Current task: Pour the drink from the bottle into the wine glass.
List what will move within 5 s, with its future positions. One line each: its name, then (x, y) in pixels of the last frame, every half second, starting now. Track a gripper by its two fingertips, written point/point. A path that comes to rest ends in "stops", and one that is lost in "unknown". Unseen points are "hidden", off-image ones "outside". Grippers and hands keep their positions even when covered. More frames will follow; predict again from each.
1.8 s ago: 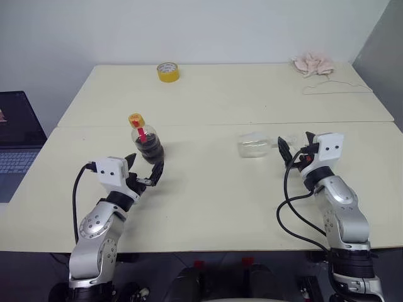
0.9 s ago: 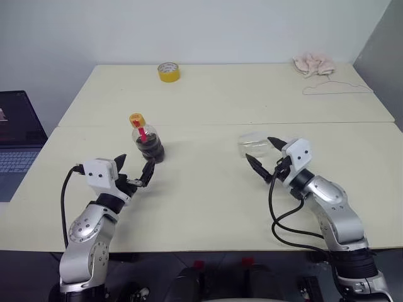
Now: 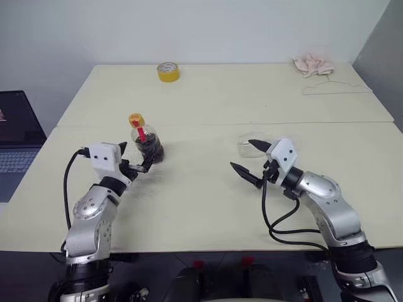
plastic bottle of dark drink: (147, 142) (147, 142) (148, 142) (148, 142) (179, 145) (201, 148) (204, 150) (204, 150) (204, 150) (207, 152) (203, 153)
yellow bottle cap: (137, 120) (137, 120) (137, 121) (137, 121) (173, 124) (198, 127) (202, 128) (202, 130) (202, 130) (208, 133) (205, 135)
left gripper: (127, 142)/(156, 147) (134, 138)/(161, 143) (138, 138)/(161, 144) (141, 138)/(161, 145) (173, 142)/(191, 150) (195, 145)/(212, 155) (199, 146)/(216, 156) (199, 147)/(216, 156) (199, 146)/(215, 155) (201, 148)/(217, 158) (197, 149)/(213, 160)
right gripper: (230, 162)/(248, 140) (230, 162)/(248, 140) (230, 161)/(248, 139) (230, 160)/(248, 138) (209, 144)/(228, 122) (194, 134)/(214, 113) (194, 134)/(210, 117) (196, 133)/(206, 122) (195, 132)/(203, 122) (202, 137)/(207, 125) (215, 162)/(214, 137)

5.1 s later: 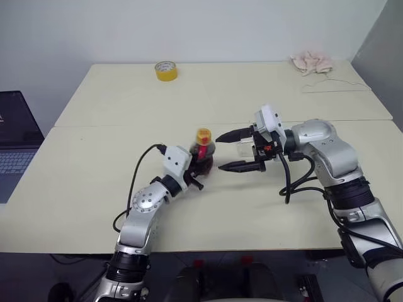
yellow bottle cap: (203, 135) (202, 133) (204, 133) (205, 133) (207, 133) (211, 133) (214, 133) (215, 133) (213, 131) (210, 129) (210, 128)
right gripper: (218, 167)/(215, 140) (216, 142)/(223, 111) (184, 132)/(202, 108) (186, 129)/(208, 111) (183, 126)/(205, 108) (188, 127)/(210, 109) (194, 127)/(215, 109) (196, 129)/(217, 110) (193, 130)/(214, 110) (190, 131)/(210, 109) (186, 127)/(206, 109)

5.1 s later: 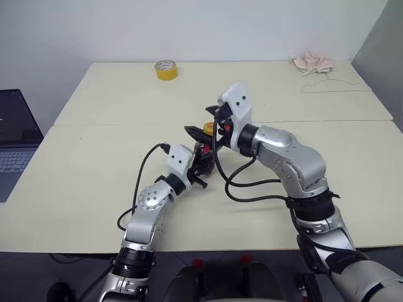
yellow bottle cap: (210, 128) (211, 129) (214, 130) (217, 130) (218, 132) (216, 131) (212, 128) (212, 128) (213, 128) stops
right gripper: (184, 126)/(205, 108) (191, 123)/(212, 107) (197, 127)/(217, 110) (204, 129)/(225, 111) (211, 134)/(230, 115) (215, 140)/(232, 120) (211, 139)/(228, 119) (200, 127)/(220, 112) (196, 124)/(217, 111) (200, 126)/(221, 113) (204, 128)/(224, 114)

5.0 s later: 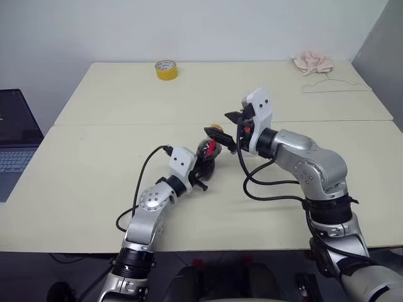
plastic bottle of dark drink: (208, 152) (187, 144) (162, 134) (137, 130) (135, 135) (133, 140) stops
yellow bottle cap: (215, 130) (216, 143) (217, 159) (218, 172) stops
clear wine glass: (264, 145) (264, 145) (264, 145) (264, 145) (264, 145) (264, 145) (264, 145) (266, 144) (266, 144) (266, 144) (250, 136)
left gripper: (200, 152)/(214, 162) (179, 144)/(194, 153) (153, 135)/(170, 141) (127, 131)/(146, 133) (124, 140)/(147, 142) (121, 149)/(148, 150) (122, 157)/(150, 158) (141, 170)/(169, 173) (167, 167)/(192, 175) (186, 160)/(210, 174) (186, 161)/(210, 175)
right gripper: (204, 128)/(224, 114) (215, 125)/(230, 116) (228, 121)/(237, 116) (239, 118)/(244, 116) (239, 119)/(244, 117) (239, 119)/(244, 118) (239, 120)/(244, 118) (252, 121)/(258, 116) (268, 133)/(275, 123) (278, 150)/(279, 137) (259, 143)/(261, 134)

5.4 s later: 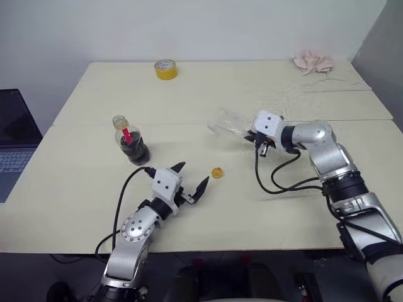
plastic bottle of dark drink: (132, 141) (134, 141) (134, 141) (135, 142) (133, 142) (135, 142) (135, 142) (141, 138) stops
clear wine glass: (237, 129) (225, 123) (221, 125) (226, 130) (231, 134) (235, 135) (235, 135) (241, 133) stops
left gripper: (185, 162)/(209, 176) (185, 161)/(208, 175) (184, 160)/(208, 174) (182, 159)/(206, 173) (181, 158)/(205, 172) (180, 157)/(204, 172) (163, 161)/(189, 173) (125, 162)/(156, 168) (114, 150)/(147, 154) (112, 139)/(145, 143) (118, 135)/(151, 139)
right gripper: (244, 137)/(247, 131) (230, 136)/(236, 131) (222, 139)/(228, 136) (223, 148)/(233, 142) (224, 160)/(238, 150) (227, 169)/(244, 155) (269, 169)/(284, 150) (270, 142)/(277, 110) (265, 145)/(270, 110) (261, 156)/(266, 121) (261, 155)/(267, 121)

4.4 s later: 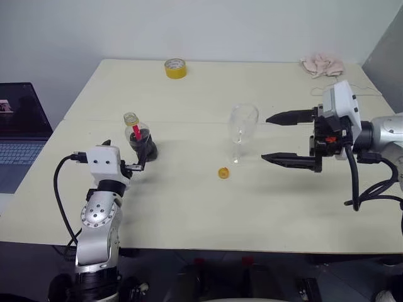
plastic bottle of dark drink: (140, 138) (140, 138) (140, 138) (143, 138) (151, 118) (182, 96) (203, 91) (212, 91) (215, 88) (215, 89) (211, 89)
left gripper: (110, 140)/(144, 144) (117, 136)/(150, 140) (125, 133)/(156, 137) (132, 132)/(156, 135) (142, 115)/(161, 119) (173, 94)/(189, 105) (191, 85)/(205, 100) (201, 83)/(212, 100) (211, 78)/(214, 100) (218, 77)/(214, 99) (215, 76)/(211, 99)
right gripper: (261, 156)/(266, 121) (261, 156)/(267, 121) (261, 156)/(268, 121) (262, 156)/(270, 120) (276, 152)/(286, 122) (282, 159)/(295, 134) (281, 163)/(296, 140) (271, 154)/(287, 126) (267, 150)/(285, 122) stops

